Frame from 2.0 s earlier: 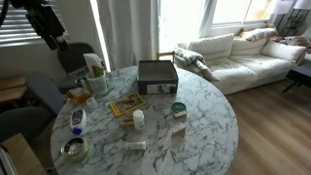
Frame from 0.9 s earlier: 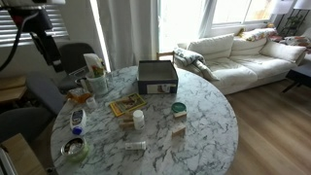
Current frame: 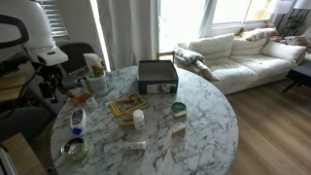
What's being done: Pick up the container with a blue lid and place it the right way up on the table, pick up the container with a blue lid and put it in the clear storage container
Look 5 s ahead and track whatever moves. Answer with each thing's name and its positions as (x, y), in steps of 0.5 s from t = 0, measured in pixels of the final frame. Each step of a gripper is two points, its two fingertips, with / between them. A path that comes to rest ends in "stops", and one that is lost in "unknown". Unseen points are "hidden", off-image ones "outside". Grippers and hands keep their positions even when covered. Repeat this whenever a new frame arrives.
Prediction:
white bottle with blue lid: (78, 122) (78, 122) (78, 122) (78, 122) (78, 122) (78, 122) (84, 118) (86, 116) (87, 115) stops
gripper: (55, 103)/(61, 91) (54, 108)/(64, 96) (63, 115)/(76, 103) (61, 119)/(77, 108) (63, 124)/(82, 117) (69, 126)/(89, 120) (76, 124)/(94, 118) (83, 121)/(99, 114) (83, 119)/(98, 110) (82, 122)/(96, 113) (85, 123)/(98, 114)

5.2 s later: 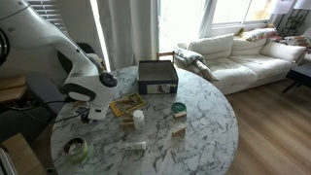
white bottle with blue lid: (85, 113) (87, 111) (90, 111) (91, 110) (90, 111) (91, 112) stops
gripper: (87, 122)/(98, 116) (92, 121)/(99, 117) (94, 118)/(101, 114) (94, 115)/(101, 111) (91, 112)/(99, 108) (90, 112)/(98, 107) (93, 111)/(100, 106) (89, 113)/(100, 105) (88, 114)/(104, 103) (89, 111)/(105, 101) (85, 112)/(101, 103)

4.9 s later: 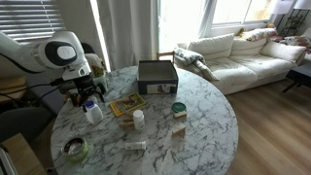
white bottle with blue lid: (93, 113) (93, 113) (93, 113) (90, 102) (87, 90) (85, 78) (80, 70) (75, 65) (79, 68) (82, 69) (84, 70)
gripper: (87, 112)/(103, 103) (82, 111)/(99, 104) (83, 113)/(99, 106) (86, 109)/(97, 103) (80, 85)/(88, 79) (81, 81)/(89, 75) (76, 68)/(81, 62) (72, 65)/(74, 59) (77, 67)/(79, 62) (80, 68)/(82, 63) (81, 69)/(84, 64)

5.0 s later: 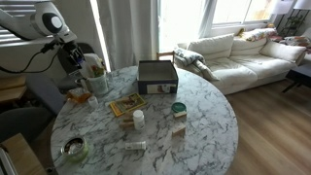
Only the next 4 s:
white bottle with blue lid: (84, 70) (82, 72) (82, 73) (83, 75) (83, 77) stops
gripper: (81, 69)/(84, 64) (80, 72)/(84, 67) (81, 74)/(85, 70) (82, 75)/(87, 71) (83, 72)/(91, 66) (86, 62)/(91, 56) (83, 54)/(84, 47) (77, 57)/(73, 50) (80, 54)/(71, 48)

